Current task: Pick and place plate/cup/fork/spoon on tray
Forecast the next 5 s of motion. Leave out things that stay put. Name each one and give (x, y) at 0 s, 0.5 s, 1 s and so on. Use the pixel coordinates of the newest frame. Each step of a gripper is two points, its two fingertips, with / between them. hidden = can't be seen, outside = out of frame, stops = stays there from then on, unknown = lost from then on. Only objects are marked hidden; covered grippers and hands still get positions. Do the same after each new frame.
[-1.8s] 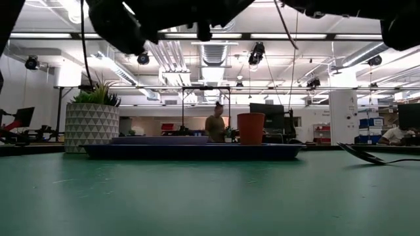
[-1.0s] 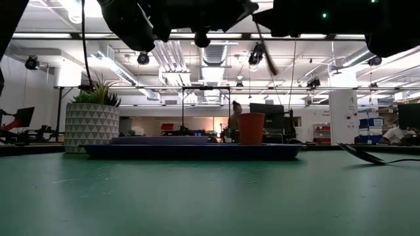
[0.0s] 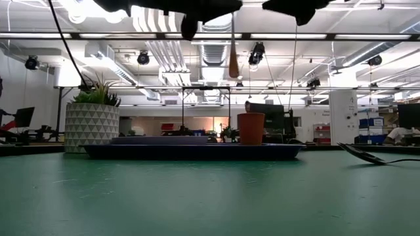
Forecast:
orange-handled fork: (233, 37) (247, 17) (247, 22) (248, 26) (243, 31) (241, 43) (243, 47) (243, 47) (244, 49) (242, 54) (226, 82)
robot's left gripper: (238, 6)/(238, 6) outside outside outside (237, 1)/outside (224, 26)/(230, 20) (234, 39)/(240, 33) (235, 41)/(242, 36) (241, 42)/(246, 39) (243, 42)/(243, 42) (228, 72)/(228, 72)
robot's right gripper: outside/(264, 2) outside (235, 16)/(234, 23) (238, 13)/(238, 13) (237, 20)/(237, 20) (235, 50)/(235, 50) (238, 51)/(238, 51) (238, 51)/(238, 51) (238, 53)/(238, 53) (236, 58)/(237, 58) (242, 54)/(248, 55)

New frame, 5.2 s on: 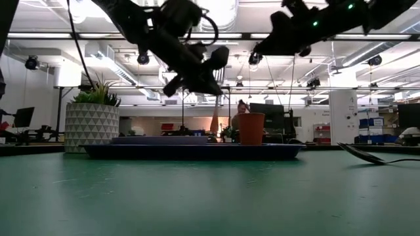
orange-handled fork: (217, 99) (198, 100) (205, 105) (232, 129) (228, 131) hidden hidden hidden hidden hidden hidden
robot's left gripper: (219, 92)/(219, 92) (202, 102)/(202, 102) (210, 112)/(210, 112) (235, 127)/(235, 127) (231, 129)/(231, 129) (223, 138)/(227, 136) (232, 113)/(235, 111) (240, 133)/(240, 133) (235, 138)/(235, 138) (224, 68)/(224, 68) (178, 15)/(178, 15)
robot's right gripper: (255, 49)/(260, 50) (275, 41)/(280, 43) (279, 44)/(283, 45) (281, 44)/(284, 45) (281, 45)/(284, 46) (281, 45)/(284, 46) (281, 46)/(285, 47) (282, 47)/(284, 47) (283, 47)/(284, 48) (272, 43)/(272, 43) (247, 70)/(247, 70)

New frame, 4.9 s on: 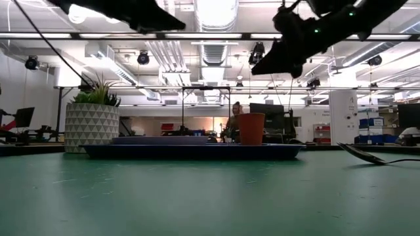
robot's left gripper: (184, 27)/(184, 27) (151, 27)/(151, 27) (141, 16)/(141, 16) (142, 19)/(142, 19) (143, 22)/(143, 22) (147, 47)/(147, 47) (157, 52)/(157, 52) (158, 55)/(158, 55) (158, 55)/(158, 55) (158, 53)/(158, 53) (159, 51)/(159, 51)
robot's right gripper: (252, 69)/(252, 69) (247, 88)/(247, 88) (243, 136)/(243, 136) (234, 145)/(234, 145) (233, 149)/(233, 149) (223, 107)/(223, 107) (223, 86)/(223, 86) (236, 104)/(236, 104) (274, 87)/(274, 87) (343, 98)/(343, 100) outside/(418, 141)

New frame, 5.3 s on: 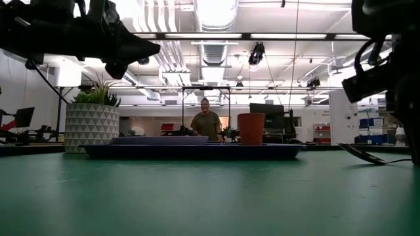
teal-handled spoon: (388, 159) (386, 154) (351, 86) (287, 98) (259, 126) (257, 136) (258, 138) hidden hidden hidden hidden
robot's left gripper: (159, 49)/(159, 49) (159, 49)/(159, 49) (159, 48)/(159, 48) (159, 48)/(159, 48) (159, 27)/(159, 27) (154, 18)/(154, 18) (154, 16)/(154, 16) (152, 10)/(152, 10) stops
robot's right gripper: outside (414, 163)/(414, 162) (325, 87)/(326, 87) (263, 96)/(263, 96) (250, 129)/(251, 130) (251, 136)/(251, 136) (254, 137)/(254, 138) (255, 150)/(256, 150) stops

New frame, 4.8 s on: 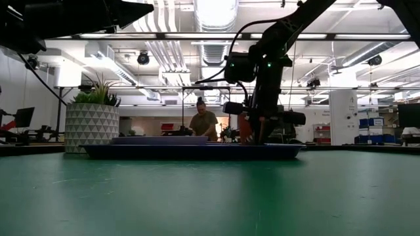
robot's left gripper: (152, 8)/(152, 8) (152, 8)/(152, 8) (152, 7)/(152, 7) (152, 7)/(152, 7) (152, 8)/(152, 8) (153, 12)/(153, 12) (153, 12)/(153, 12) (153, 12)/(153, 12) (153, 14)/(153, 14) (155, 21)/(155, 21) (155, 23)/(155, 23)
robot's right gripper: (257, 148)/(257, 148) (257, 147)/(258, 147) (257, 147)/(258, 148) (256, 147)/(258, 147) (249, 129)/(253, 130) (239, 147)/(239, 147) (247, 151)/(247, 151) (253, 151)/(253, 151) (241, 134)/(241, 134) (271, 150)/(271, 150) (261, 154)/(261, 154)

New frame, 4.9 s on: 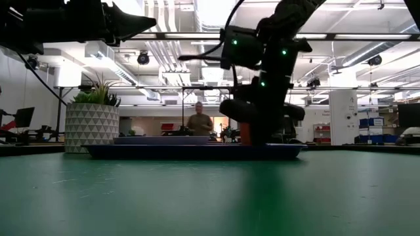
robot's left gripper: (155, 22)/(155, 22) (155, 22)/(155, 22) (155, 23)/(155, 23) (155, 23)/(155, 23) (154, 19)/(154, 19) (155, 23)/(155, 23) (156, 25)/(156, 25) (156, 25)/(156, 25) (156, 25)/(156, 25) (156, 32)/(156, 32) (155, 35)/(155, 35)
robot's right gripper: (255, 150)/(255, 150) (265, 151)/(266, 151) (252, 132)/(252, 132) (251, 131)/(251, 131) (252, 105)/(252, 105) (242, 129)/(242, 129) (253, 148)/(253, 148) (254, 144)/(254, 144) (268, 141)/(268, 141) (258, 125)/(258, 125) (242, 112)/(242, 112)

